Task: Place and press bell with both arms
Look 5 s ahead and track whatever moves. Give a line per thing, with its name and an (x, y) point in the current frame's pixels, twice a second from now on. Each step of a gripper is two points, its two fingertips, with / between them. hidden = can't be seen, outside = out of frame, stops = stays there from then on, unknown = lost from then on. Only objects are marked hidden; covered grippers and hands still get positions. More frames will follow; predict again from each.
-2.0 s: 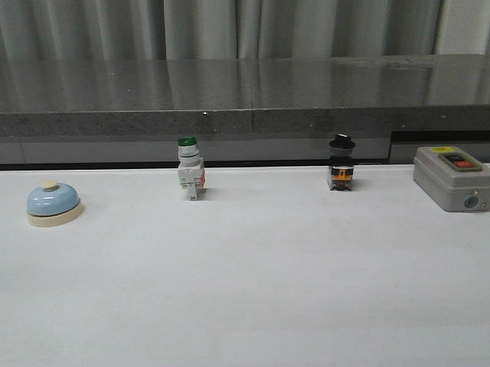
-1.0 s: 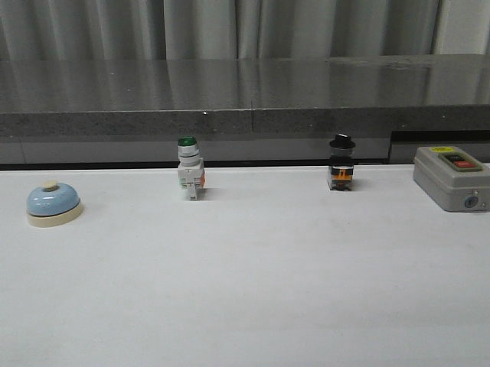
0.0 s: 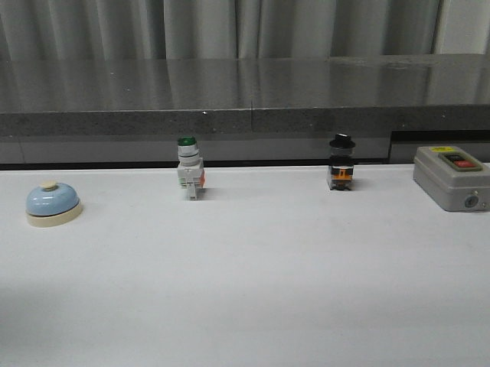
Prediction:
blue bell with cream base: (54, 205) (54, 205) (54, 205) (55, 201) (59, 181) (63, 161) (92, 144) (201, 166) (251, 212) (253, 230) (255, 231)
robot's left gripper: outside outside (2, 150)/(56, 150) (26, 190)/(76, 191) (31, 212)/(79, 213) (34, 214)/(69, 215) (76, 145)/(112, 149) (206, 168)/(242, 177) (240, 225)/(277, 236) (240, 236)/(280, 248) (237, 233)/(294, 250)

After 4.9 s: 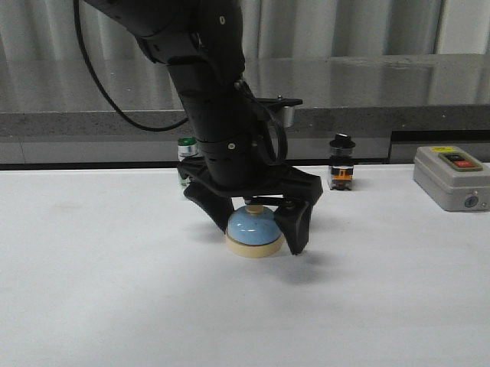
robot's left gripper: (237, 235)/(293, 252) (234, 172)/(292, 184) (127, 86)/(185, 86) outside outside outside outside outside outside outside outside

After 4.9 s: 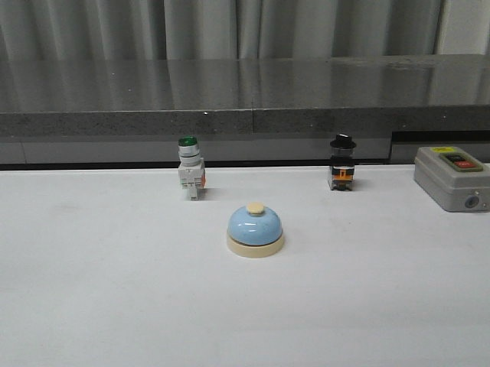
robot's right gripper: outside outside outside outside outside (392, 114)/(392, 114) (281, 172)/(281, 172) (255, 198)/(255, 198) (254, 197)/(254, 197) (328, 74)/(328, 74) outside

